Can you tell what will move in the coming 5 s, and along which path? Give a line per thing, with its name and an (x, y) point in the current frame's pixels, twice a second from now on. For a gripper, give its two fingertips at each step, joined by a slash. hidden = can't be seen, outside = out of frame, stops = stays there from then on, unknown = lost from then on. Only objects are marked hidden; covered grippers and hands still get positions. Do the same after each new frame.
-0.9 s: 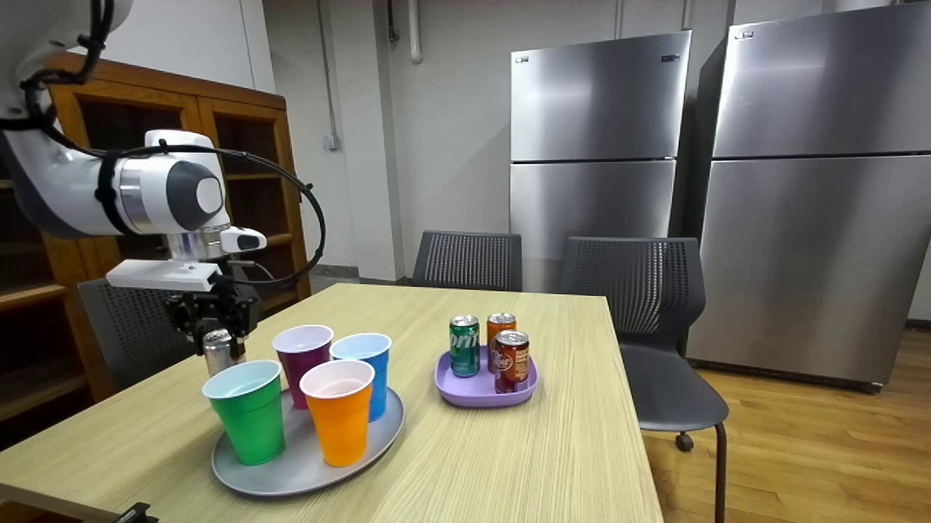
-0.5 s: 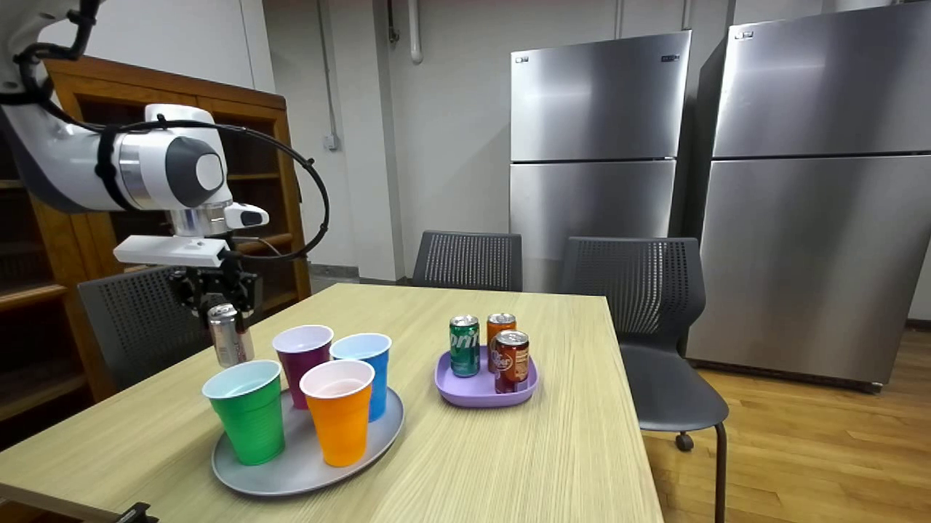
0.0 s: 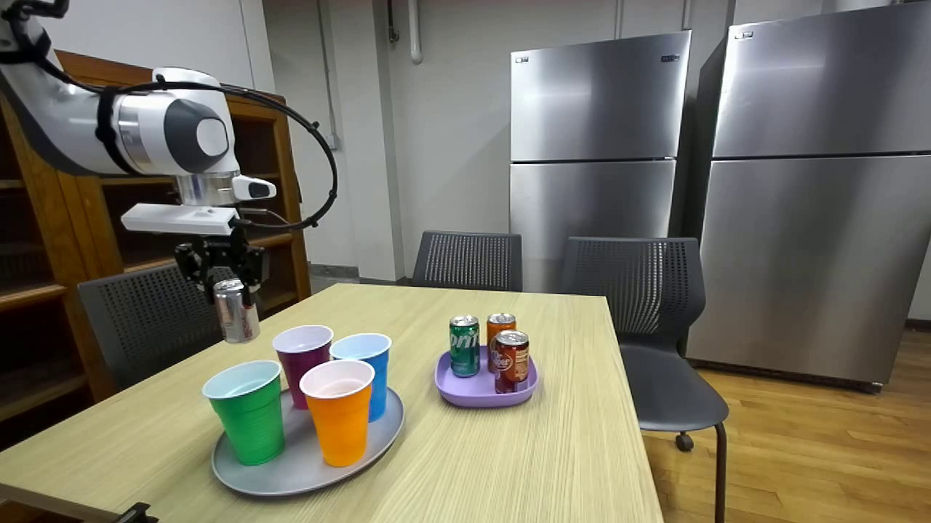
silver soda can: (237, 311) (244, 288) (270, 269) (298, 261) (332, 264) (366, 285) (399, 306) (425, 328) (443, 343) (455, 347) (459, 350)
gripper: (251, 303)/(216, 302) (259, 277)/(224, 277) (283, 258)/(248, 258) (312, 250)/(277, 249) (347, 250)/(311, 249) (388, 264)/(350, 262) (422, 291)/(382, 286) (443, 321)/(403, 315) (459, 336)/(421, 331) (471, 338)/(435, 334) (472, 343)/(439, 338)

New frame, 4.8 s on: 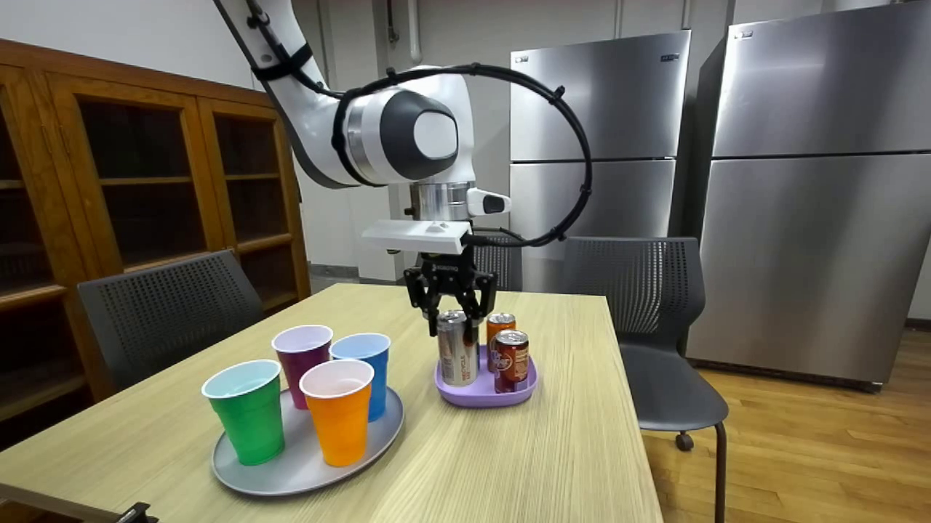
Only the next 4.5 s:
gripper: (472, 341)/(437, 336) (473, 348)/(440, 342) (477, 353)/(446, 347) (477, 357)/(447, 351) (479, 359)/(449, 352) (488, 351)/(442, 342) (490, 332)/(444, 324) (483, 298)/(437, 291) (460, 254)/(412, 251) (443, 230)/(394, 229)

